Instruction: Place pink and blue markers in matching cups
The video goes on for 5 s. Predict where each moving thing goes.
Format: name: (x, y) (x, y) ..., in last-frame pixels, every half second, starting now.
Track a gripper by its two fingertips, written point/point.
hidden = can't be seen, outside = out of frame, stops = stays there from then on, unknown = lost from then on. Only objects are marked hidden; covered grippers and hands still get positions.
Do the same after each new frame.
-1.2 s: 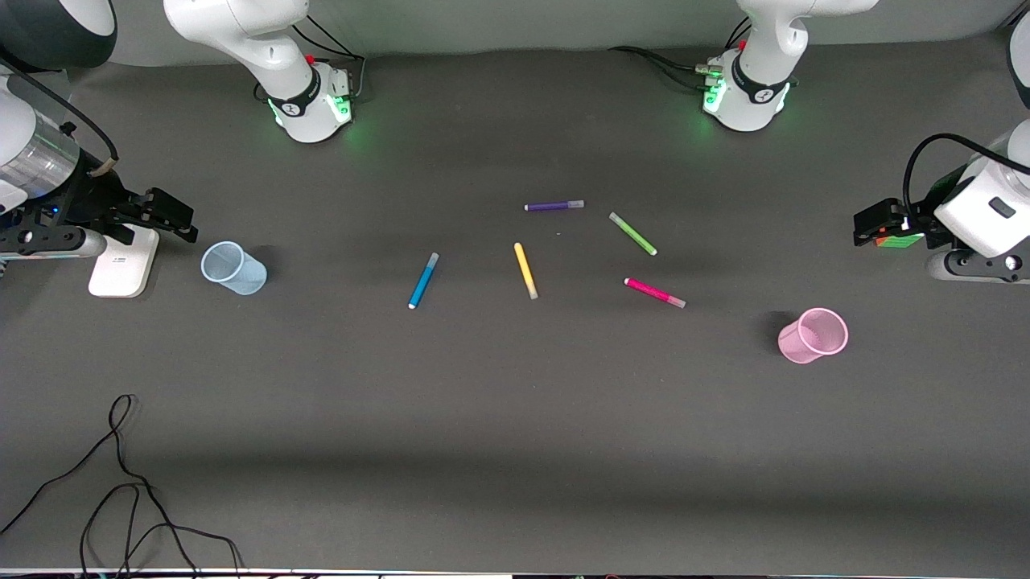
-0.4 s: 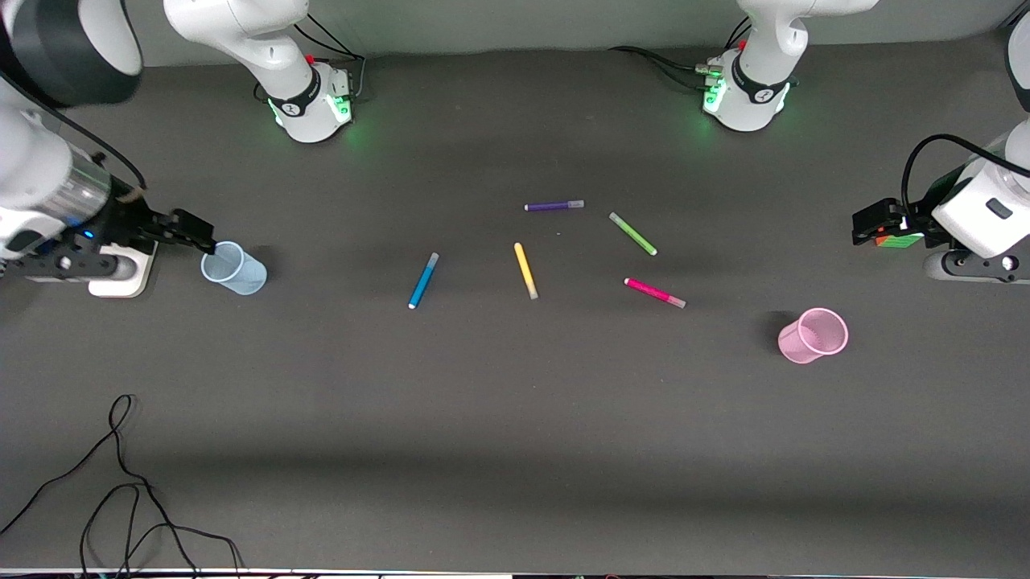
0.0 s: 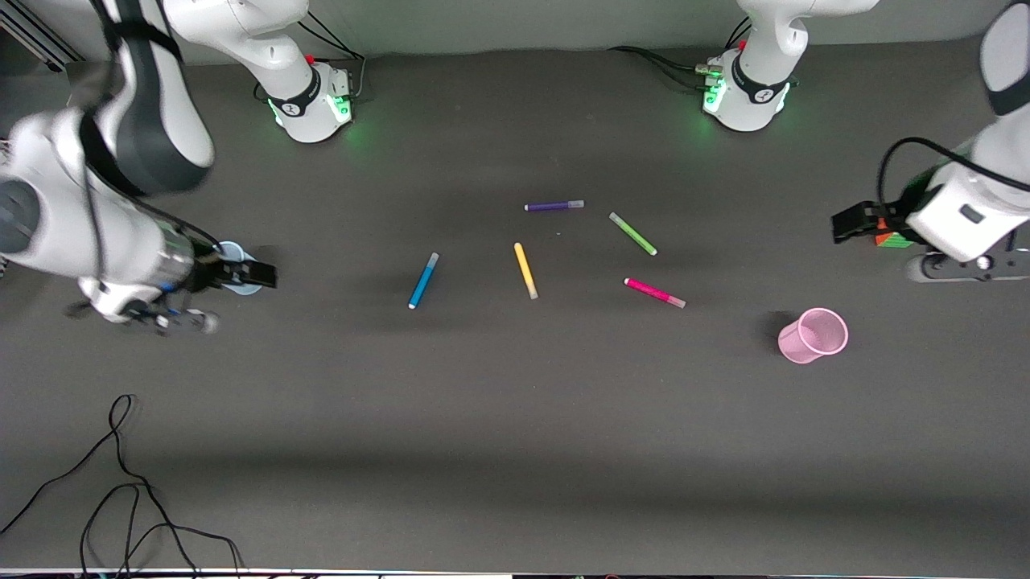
blue marker: (423, 280) (423, 280) (423, 280) (423, 280) (423, 280) (393, 280) (322, 281) (251, 281) (206, 279) (216, 273) (222, 272)
pink marker: (653, 293) (653, 293) (653, 293) (653, 293) (653, 293) hidden hidden hidden (695, 297) (803, 283) (853, 280)
robot's left gripper: (836, 237)/(900, 233) (725, 229)/(780, 208) (636, 231)/(675, 196) (634, 263)/(665, 230) (623, 292)/(649, 261) (625, 301)/(649, 272) (628, 298)/(645, 278) (633, 295)/(637, 289) (672, 296)/(677, 289) (800, 258)/(809, 254) (857, 256)/(867, 256)
robot's right gripper: (225, 283)/(275, 282) (307, 292)/(352, 296) (356, 287)/(396, 294) (387, 289)/(423, 299) (400, 294)/(425, 302) (410, 298)/(417, 300) (337, 308)/(344, 309) (223, 316)/(233, 316) (188, 290)/(198, 290) (208, 283)/(217, 283) (198, 281)/(219, 281)

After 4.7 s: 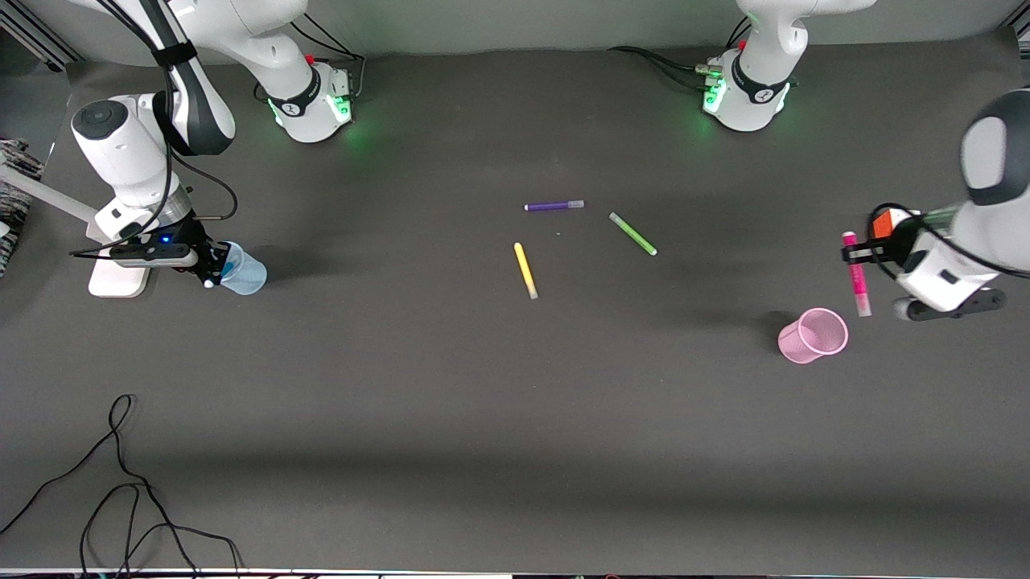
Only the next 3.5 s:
pink marker: (856, 273) (849, 287) (833, 314) (823, 323) (820, 327) stops
robot's left gripper: (848, 255)/(858, 253) (845, 269)/(855, 268) (828, 302)/(837, 302) (820, 308)/(833, 308) (824, 306)/(875, 307) (872, 272)/(934, 273) (858, 240)/(923, 244) (852, 237)/(920, 243)
robot's right gripper: (208, 282)/(217, 282) (189, 280)/(224, 280) (168, 285)/(215, 286) (173, 293)/(224, 295) (113, 296)/(174, 300) (138, 275)/(193, 277) (129, 261)/(187, 263) (134, 253)/(191, 255)

